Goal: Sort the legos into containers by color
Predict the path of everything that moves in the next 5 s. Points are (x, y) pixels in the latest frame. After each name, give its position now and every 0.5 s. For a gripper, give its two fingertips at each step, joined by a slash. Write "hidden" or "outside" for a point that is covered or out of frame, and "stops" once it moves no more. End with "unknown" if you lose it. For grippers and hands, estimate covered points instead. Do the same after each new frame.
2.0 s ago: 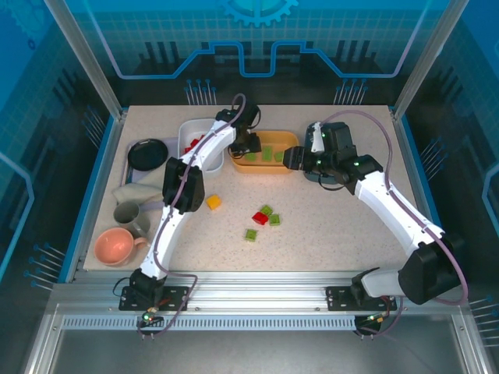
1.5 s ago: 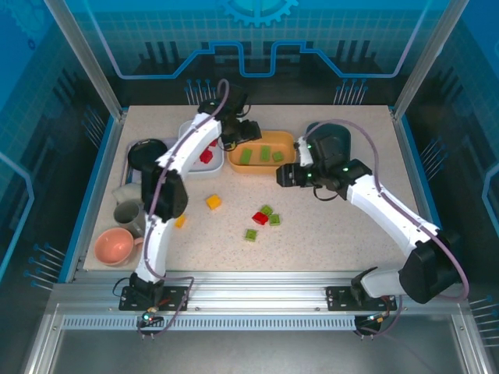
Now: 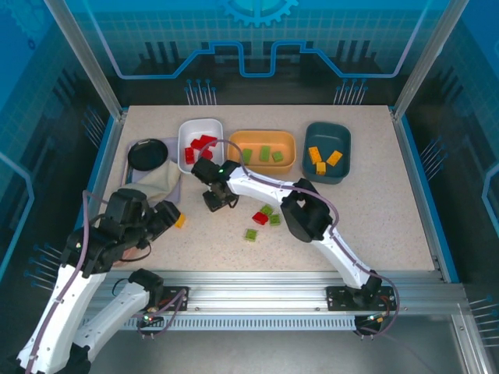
robot's left gripper: (156, 228)/(175, 212) (218, 188)/(236, 177) (250, 167)/(269, 159) (253, 188)/(274, 184) (249, 213)/(270, 208) (256, 211)/(275, 206) (262, 216)/(276, 212) (262, 212)/(270, 210) (246, 152)/(254, 149) (252, 143)/(259, 140) (249, 145)/(262, 140)
robot's right gripper: (215, 205)/(224, 200) (300, 139)/(311, 140) (317, 140)/(326, 143) (311, 132)/(326, 136) (304, 186)/(322, 187) (308, 196)/(327, 197) (307, 197)/(326, 197) (306, 196)/(325, 197) (285, 164)/(303, 164) (282, 150)/(298, 154) (286, 153)/(301, 158)

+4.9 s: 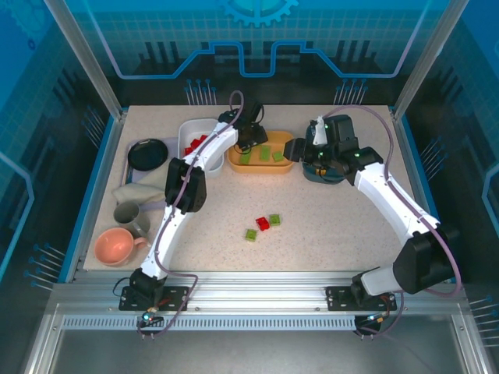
yellow lego brick: hidden (178, 220) (178, 220) hidden hidden hidden hidden (333, 168) (334, 170) (333, 171) hidden
robot's left gripper: (250, 146)/(261, 141) (233, 145)/(250, 136) (158, 201)/(177, 185) (133, 226)/(153, 208) (130, 228)/(151, 212) (150, 216)/(170, 202) (223, 181)/(243, 174) (250, 176)/(269, 172) (252, 178)/(271, 174) (249, 192)/(268, 189) (246, 218)/(265, 216)
robot's right gripper: (286, 151)/(301, 156) (274, 163)/(291, 162) (203, 220)/(220, 203) (175, 232)/(191, 212) (175, 223)/(182, 214) (198, 209)/(205, 202) (318, 143)/(329, 143) (328, 168)/(338, 167) (325, 165)/(341, 163) (310, 155)/(329, 155) (300, 215)/(317, 214)

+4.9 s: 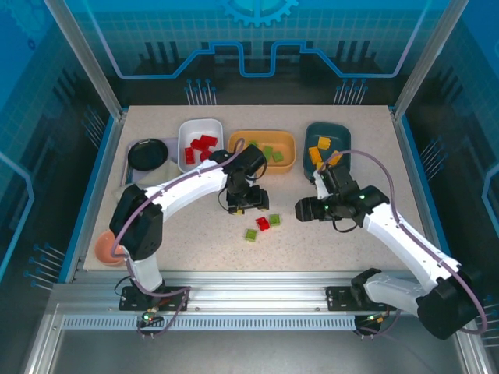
red lego brick: (263, 224) (263, 224) (264, 224) (255, 214) (246, 204) (228, 181) (211, 158) (217, 161) (218, 161) (218, 161) hidden
robot's left gripper: (244, 213)/(263, 210) (250, 231)/(270, 233) (253, 230)/(271, 232) (252, 224)/(262, 226) (243, 208)/(251, 209) (210, 155)/(218, 153) (206, 164)/(217, 161) (202, 156)/(220, 151) (186, 203)/(205, 191) (180, 213)/(198, 199) (194, 206)/(212, 194)
robot's right gripper: (299, 212)/(317, 210) (302, 217)/(320, 217) (303, 220)/(321, 220) (302, 219)/(320, 219) (295, 216)/(313, 213) (249, 190)/(265, 185) (240, 191)/(256, 187) (241, 203)/(258, 196) (239, 244)/(253, 225) (251, 244)/(257, 233) (254, 211)/(259, 206)

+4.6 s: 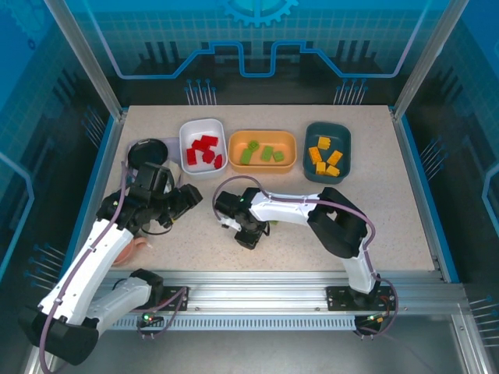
square green lego brick: (274, 217) (274, 217) (274, 217) (274, 217) (274, 217) (274, 217) hidden hidden hidden (260, 153) (261, 157)
robot's left gripper: (181, 213)/(198, 199) (201, 200)/(219, 188) (224, 171)/(241, 160) (228, 173)/(246, 163) (216, 190)/(234, 181) (195, 217)/(214, 209) (193, 217)/(213, 208) (198, 204)/(217, 195) (209, 185)/(228, 176) stops
robot's right gripper: (251, 243)/(256, 234) (259, 184)/(266, 180) (272, 145)/(279, 145) (273, 139)/(287, 142) (265, 150)/(283, 150) (266, 223)/(280, 207) (271, 222)/(277, 214) (271, 175)/(278, 172) (255, 152)/(261, 152) (254, 151)/(261, 151) (253, 152)/(266, 151)

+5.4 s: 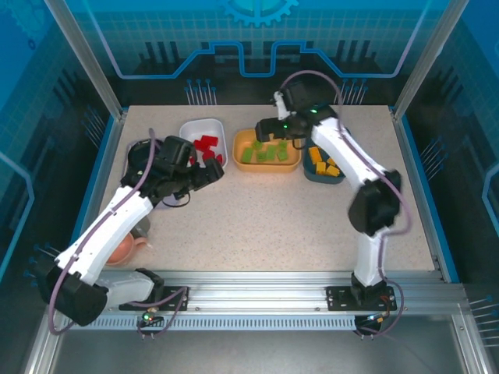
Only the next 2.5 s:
robot's left gripper: (192, 186)/(217, 172) (152, 192)/(181, 182) (154, 188)/(180, 182) (157, 178)/(181, 174) stops
robot's right gripper: (261, 135)/(286, 132) (328, 163)/(358, 165) (325, 176)/(352, 176) (323, 171)/(348, 169) stops

